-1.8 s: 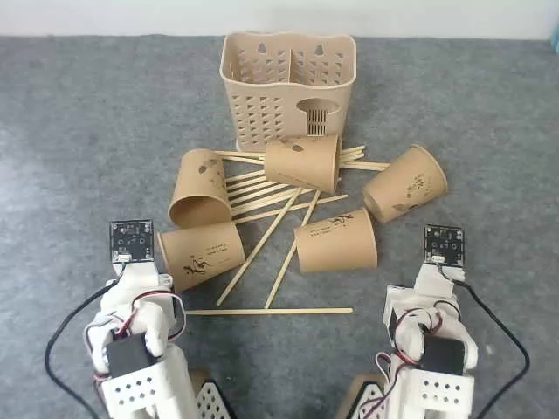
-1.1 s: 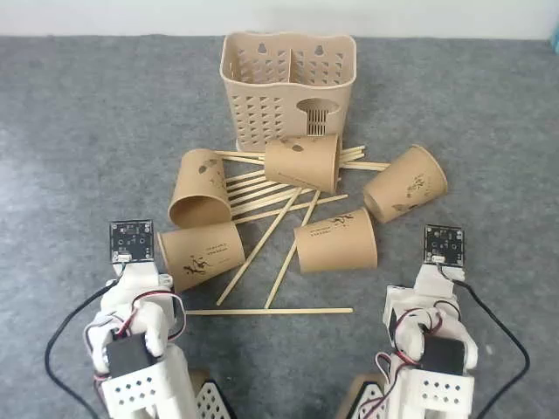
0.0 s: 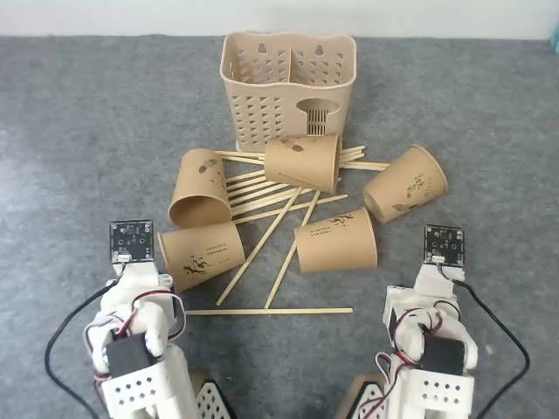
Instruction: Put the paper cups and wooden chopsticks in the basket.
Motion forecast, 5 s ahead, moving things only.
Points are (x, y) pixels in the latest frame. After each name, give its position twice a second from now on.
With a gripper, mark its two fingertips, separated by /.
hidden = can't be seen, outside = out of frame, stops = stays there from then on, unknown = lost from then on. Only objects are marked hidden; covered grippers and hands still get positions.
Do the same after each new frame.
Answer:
brown paper cup: (200, 189) (200, 189) (200, 190) (201, 190) (201, 190) (201, 190) (201, 190) (207, 191) (212, 191) (214, 174) (233, 130)
brown paper cup: (201, 256) (201, 256) (202, 258) (203, 261) (204, 261) (204, 261) (204, 261) (206, 264) (208, 267) (206, 266) (204, 264)
left gripper: (150, 286)/(157, 285) (150, 285)/(158, 285) (145, 280)/(153, 280) (139, 275)/(148, 275) (151, 239)/(170, 246) (175, 207)/(205, 227) (184, 197)/(211, 223) (188, 197)/(204, 211) (190, 195)/(197, 201) (185, 172)/(192, 176) (195, 120)/(204, 123)
right gripper: (416, 293)/(409, 292) (416, 293)/(409, 292) (421, 279)/(413, 279) (425, 266)/(417, 265) (425, 251)/(417, 250) (426, 240)/(418, 239) (426, 241)/(418, 240) (425, 239)/(416, 238) stops

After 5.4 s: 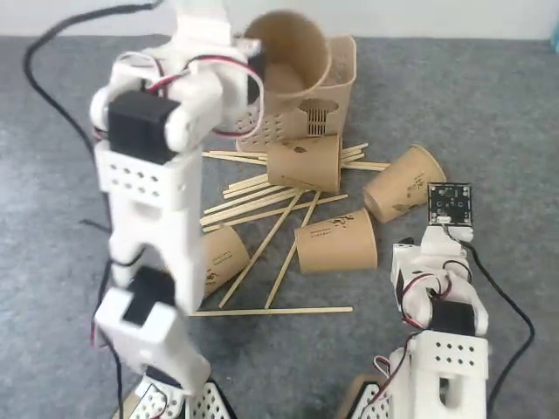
brown paper cup: (285, 62) (317, 43) (325, 62) (319, 76) (319, 76) (319, 76) (319, 76) (319, 76) (319, 72) stops
brown paper cup: (305, 164) (305, 164) (305, 164) (305, 164) (305, 164) (305, 164) (305, 164) (305, 164) (301, 161) (321, 165) (358, 148)
brown paper cup: (337, 243) (337, 243) (337, 243) (337, 243) (337, 243) (337, 243) (337, 243) (337, 243) (337, 243) (337, 253) (337, 263)
brown paper cup: (406, 183) (406, 183) (406, 183) (406, 183) (406, 183) (406, 183) (406, 183) (406, 183) (406, 183) (411, 190) (417, 197)
wooden chopstick: (299, 165) (299, 165) (299, 165) (299, 165) (299, 165) (299, 165) (299, 165) (299, 165) (298, 164) (311, 165) (324, 167)
left gripper: (244, 52)/(252, 56) (280, 32)/(288, 35) (278, 37)/(316, 34) (213, 57)/(294, 43) (130, 125)/(204, 106) (115, 203)/(175, 180) (128, 221)/(178, 193) (128, 219)/(177, 186) stops
right gripper: (419, 239)/(411, 237) (419, 239)/(411, 237) (420, 239)/(411, 237) (421, 231)/(411, 230) (416, 210)/(405, 209) (393, 182)/(383, 182) (349, 170)/(337, 171) (341, 168)/(328, 170) (337, 169)/(326, 172) (341, 168)/(332, 171) (352, 145)/(344, 147)

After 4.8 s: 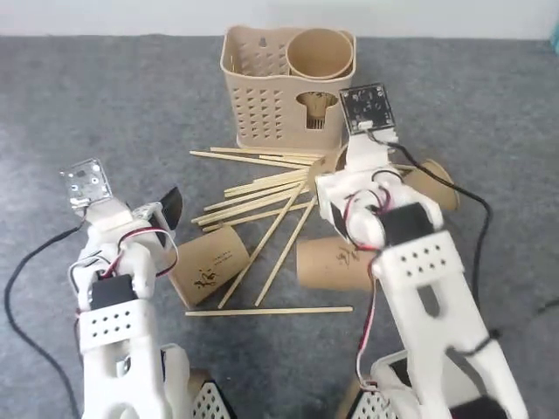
brown paper cup: (344, 171) (380, 114) (373, 30) (339, 35) (321, 54) (320, 60) stops
brown paper cup: (204, 264) (204, 264) (204, 264) (204, 264) (204, 264) (204, 264) (204, 264) (204, 264) (204, 262) (205, 310) (204, 305)
wooden chopstick: (262, 244) (262, 244) (262, 244) (262, 244) (262, 244) (262, 244) (262, 244) (262, 244) (264, 245) (284, 250) (284, 250)
left gripper: (128, 220)/(176, 187) (128, 220)/(176, 184) (128, 220)/(176, 186) (128, 220)/(176, 186) (124, 222)/(172, 189) (115, 229)/(165, 199) (118, 240)/(171, 219) (137, 257)/(189, 247) (147, 256)/(194, 242) (168, 264)/(198, 265) (158, 262)/(193, 260)
right gripper: (348, 166)/(341, 168) (356, 113)/(348, 115) (343, 14)/(335, 16) (318, 11)/(310, 14) (322, 37)/(309, 40) (369, 98)/(349, 101) (409, 178)/(390, 182) (411, 224)/(393, 228) (406, 235)/(389, 238) stops

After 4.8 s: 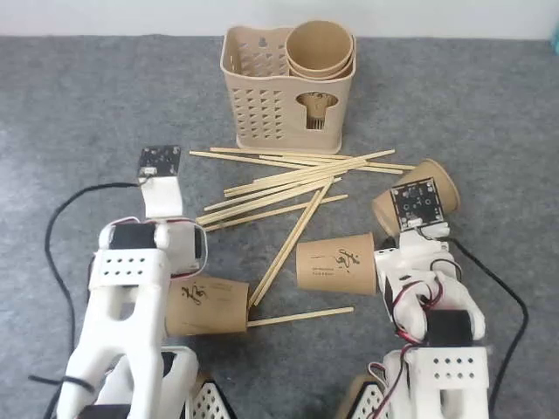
brown paper cup: (204, 305) (204, 306) (203, 311) (198, 317) (195, 324) (194, 306) (175, 260) (148, 241) (146, 241) (140, 252) (122, 264)
wooden chopstick: (271, 321) (271, 321) (271, 327) (273, 352) (275, 384) stops
left gripper: (169, 260)/(197, 260) (141, 264)/(187, 259) (151, 278)/(191, 277) (162, 287)/(194, 290) (171, 288)/(190, 293) (169, 269)/(177, 271) (158, 223)/(166, 226) (143, 199)/(161, 199) (94, 214)/(143, 202) (107, 230)/(148, 226) (121, 235)/(146, 241)
right gripper: (404, 237)/(389, 239) (404, 238)/(389, 240) (404, 238)/(389, 240) (404, 238)/(389, 240) (404, 238)/(389, 240) (396, 240)/(382, 243) (379, 244)/(365, 249) (365, 245)/(352, 253) (352, 250)/(339, 258) (351, 247)/(338, 255) (351, 245)/(341, 251)

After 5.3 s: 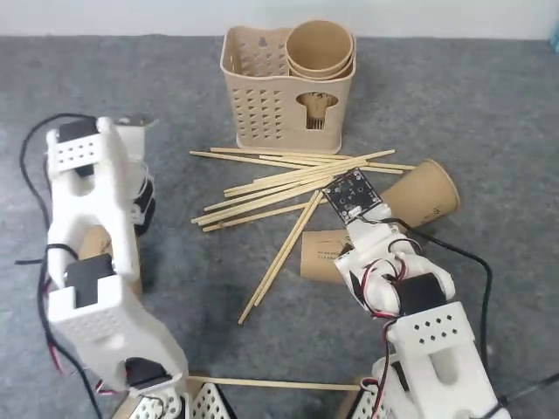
brown paper cup: (109, 256) (130, 194) (174, 120) (243, 54) (305, 42) (316, 48) stops
brown paper cup: (341, 258) (340, 259) (336, 261) (337, 262) (335, 264) (335, 264) (335, 264) (335, 264) (335, 264) (335, 264) (313, 250)
left gripper: (128, 230)/(138, 234) (144, 162)/(153, 165) (188, 90)/(197, 93) (255, 29)/(263, 31) (309, 20)/(318, 22) (311, 22)/(350, 23) (257, 36)/(339, 35) (155, 89)/(234, 86) (128, 182)/(200, 165) (137, 211)/(205, 186) (137, 211)/(205, 186)
right gripper: (353, 243)/(345, 247) (356, 243)/(348, 247) (366, 243)/(356, 247) (379, 244)/(368, 248) (388, 242)/(375, 245) (389, 241)/(375, 244) (392, 236)/(378, 240) (397, 230)/(381, 233) (368, 247)/(350, 254) (356, 258)/(340, 266) (337, 258)/(329, 263)

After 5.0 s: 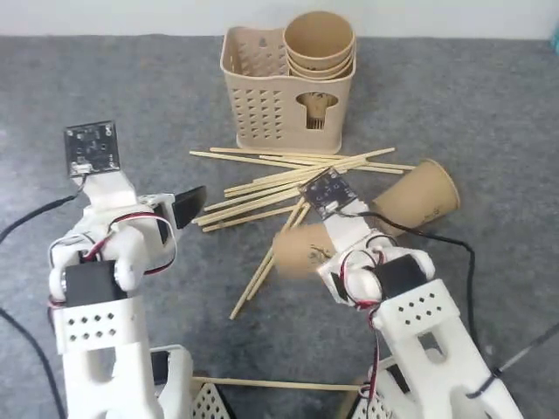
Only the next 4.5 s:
brown paper cup: (313, 250) (379, 174) (399, 66) (368, 21) (339, 20) (333, 26) (331, 23) stops
left gripper: (137, 211)/(205, 186) (144, 220)/(210, 196) (145, 222)/(208, 193) (140, 218)/(198, 184) stops
right gripper: (337, 258)/(329, 263) (356, 194)/(348, 200) (357, 85)/(349, 90) (330, 20)/(322, 25) (307, 30)/(298, 35) (307, 38)/(296, 44) (338, 21)/(318, 33) (388, 44)/(364, 53) (373, 98)/(353, 106) (362, 69)/(342, 75)

